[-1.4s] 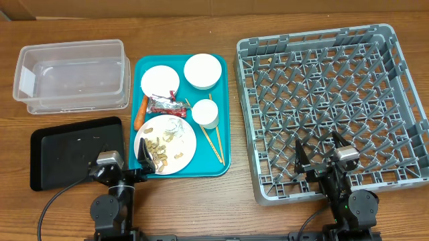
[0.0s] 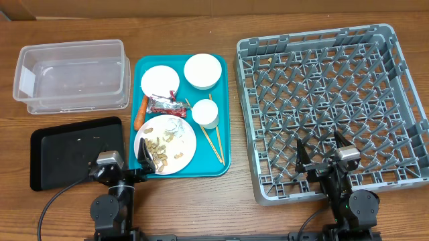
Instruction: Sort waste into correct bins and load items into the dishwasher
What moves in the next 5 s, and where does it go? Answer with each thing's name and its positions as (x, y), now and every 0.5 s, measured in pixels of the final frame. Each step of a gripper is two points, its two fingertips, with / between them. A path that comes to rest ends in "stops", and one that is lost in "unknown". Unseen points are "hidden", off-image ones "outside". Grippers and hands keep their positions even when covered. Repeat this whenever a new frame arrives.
red foil wrapper: (168, 106) (168, 106) (168, 106) (168, 106) (168, 106) (168, 106) (168, 106) (168, 107) (126, 79) hidden hidden
robot's left gripper: (108, 145)/(142, 139) (108, 145)/(142, 139) (109, 150)/(143, 144) (99, 141)/(136, 132) (106, 135)/(141, 124) (138, 118)/(164, 104) (158, 113)/(179, 104) (168, 111)/(168, 111) (122, 69)/(122, 69) (99, 86)/(114, 77) (152, 132)/(167, 126)
robot's right gripper: (299, 141)/(335, 133) (299, 141)/(334, 133) (304, 141)/(339, 137) (306, 126)/(342, 127) stops

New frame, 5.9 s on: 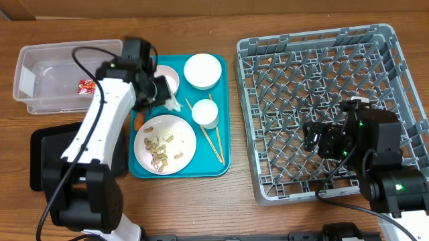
crumpled white tissue: (172, 102) (99, 80) (48, 82) stops
orange carrot: (141, 112) (141, 112) (141, 112) (141, 112) (141, 112) (142, 116) (138, 120) (120, 129) (100, 140) (95, 148) (95, 149)
robot's left gripper: (161, 99)/(161, 99) (84, 73)/(96, 66) (115, 104)/(130, 97) (131, 106)/(148, 102) (133, 107)/(148, 104) (139, 117)/(149, 116) (135, 111)/(141, 110) (112, 130)/(118, 127) (100, 144)/(109, 139) (109, 130)/(122, 122) (185, 100)/(201, 99)

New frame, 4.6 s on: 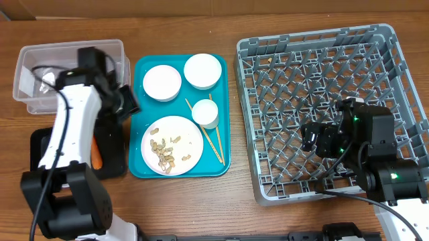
white cup: (205, 114) (205, 114) (208, 112) (226, 90) (240, 85) (255, 91) (259, 92) (257, 92) (309, 101) (360, 111) (376, 129)
robot's left gripper: (130, 116)/(143, 109) (188, 102)/(203, 101) (197, 109)/(197, 109) (208, 86)/(208, 86) (227, 85)/(227, 85) (242, 91)/(242, 91) (247, 93)/(247, 93) (246, 94)/(247, 92) (216, 98)/(219, 96) (145, 98)/(149, 97) (138, 100)/(143, 98)
robot's right gripper: (302, 129)/(337, 132) (302, 129)/(337, 132) (302, 129)/(337, 132) (295, 113)/(329, 114) (259, 110)/(276, 95) (257, 108)/(270, 90) (256, 107)/(265, 94) (257, 106)/(264, 95) (268, 107)/(280, 102) (350, 111)/(369, 121) (381, 134)/(400, 149)

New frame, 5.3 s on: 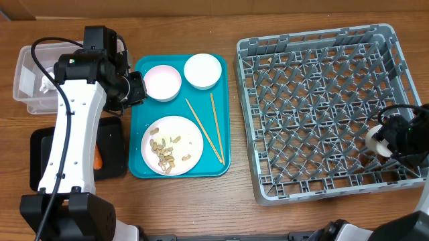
white cup: (380, 141) (375, 146) (371, 150) (373, 149) hidden hidden hidden hidden hidden hidden hidden
robot's left gripper: (138, 100)/(143, 99) (138, 101)/(143, 99) (137, 101)/(143, 99) (136, 96)/(145, 94) (139, 94)/(149, 91) (171, 79)/(183, 78) (194, 88)/(204, 84) (195, 86)/(205, 82) (193, 87)/(203, 82) (191, 87)/(202, 82) (188, 85)/(199, 80)
robot's right gripper: (376, 138)/(394, 154) (366, 135)/(394, 160) (356, 125)/(381, 148) (304, 108)/(333, 115) (259, 108)/(287, 104) (259, 114)/(288, 109) (263, 118)/(292, 113) (265, 120)/(296, 116) (265, 121)/(296, 117) stops

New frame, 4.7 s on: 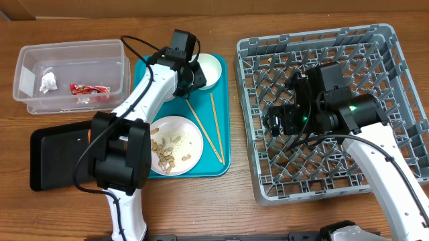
white bowl: (202, 71) (202, 71) (207, 77) (211, 87) (221, 88) (250, 101) (262, 104) (275, 102) (332, 83) (397, 60) (390, 63)
robot's left gripper: (190, 86)/(200, 81) (188, 86)/(199, 81) (194, 86)/(194, 85) (195, 96)/(195, 96) (201, 87)/(201, 87) (235, 102)/(235, 102) (240, 101)/(240, 101) (245, 103)/(248, 103) (183, 86)/(189, 84) (174, 84)/(179, 82) (174, 83)/(179, 81)
robot's right gripper: (265, 123)/(297, 119) (265, 123)/(297, 119) (265, 123)/(297, 119) (266, 125)/(297, 121) (272, 120)/(302, 118) (272, 109)/(296, 107) (280, 109)/(290, 109) (290, 108)/(290, 108) (373, 69)/(373, 69) (402, 77)/(402, 77) (394, 82)/(394, 82)

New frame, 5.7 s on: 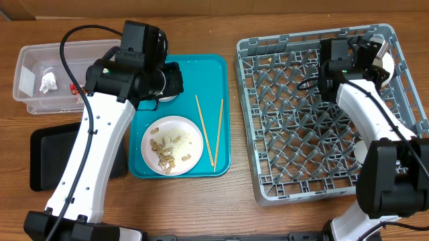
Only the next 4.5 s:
white bowl: (379, 67) (379, 70) (379, 73) (364, 78) (348, 84) stops
pale pink bowl: (162, 83) (162, 83) (162, 83) (162, 83) (162, 83) (162, 83) (162, 83) (164, 87) (179, 96) (202, 106)
robot's left gripper: (174, 84)/(179, 83) (174, 84)/(179, 83) (174, 84)/(179, 83) (174, 84)/(179, 83) (168, 84)/(179, 82) (155, 85)/(169, 83) (171, 80)/(182, 78) (180, 88)/(181, 88) (199, 86)/(199, 86) (215, 101)/(224, 100)
robot's right gripper: (388, 78)/(388, 78) (389, 81)/(389, 81) (388, 85)/(388, 85) (347, 85)/(374, 89) (326, 82)/(363, 92) (246, 100)/(276, 95) (249, 106)/(278, 104) (250, 109)/(279, 107) (254, 110)/(284, 108) (260, 111)/(291, 109)

